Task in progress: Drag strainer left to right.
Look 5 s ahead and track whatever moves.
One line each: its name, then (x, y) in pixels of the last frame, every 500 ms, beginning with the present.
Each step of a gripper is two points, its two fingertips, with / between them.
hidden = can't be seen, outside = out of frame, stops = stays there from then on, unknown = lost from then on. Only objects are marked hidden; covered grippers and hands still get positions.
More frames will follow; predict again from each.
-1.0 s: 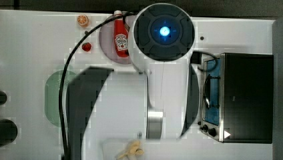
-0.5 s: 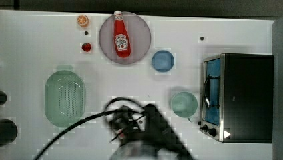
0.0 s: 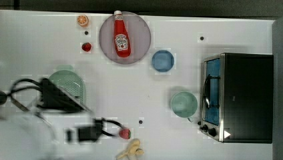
green oval strainer: (65, 98) (65, 98) (65, 98) (66, 98) (67, 99) (69, 99) (82, 98) (97, 100) (113, 101) (130, 100) (147, 99)
gripper: (97, 124)/(71, 102) (62, 122)/(44, 103) (55, 118)/(47, 98) (69, 114)/(67, 96) (73, 112)/(72, 94) (84, 109)/(85, 92) (93, 105)/(94, 86) (111, 112)/(112, 94) (125, 109)/(126, 92) (142, 109)/(143, 91) (158, 109)/(159, 91)

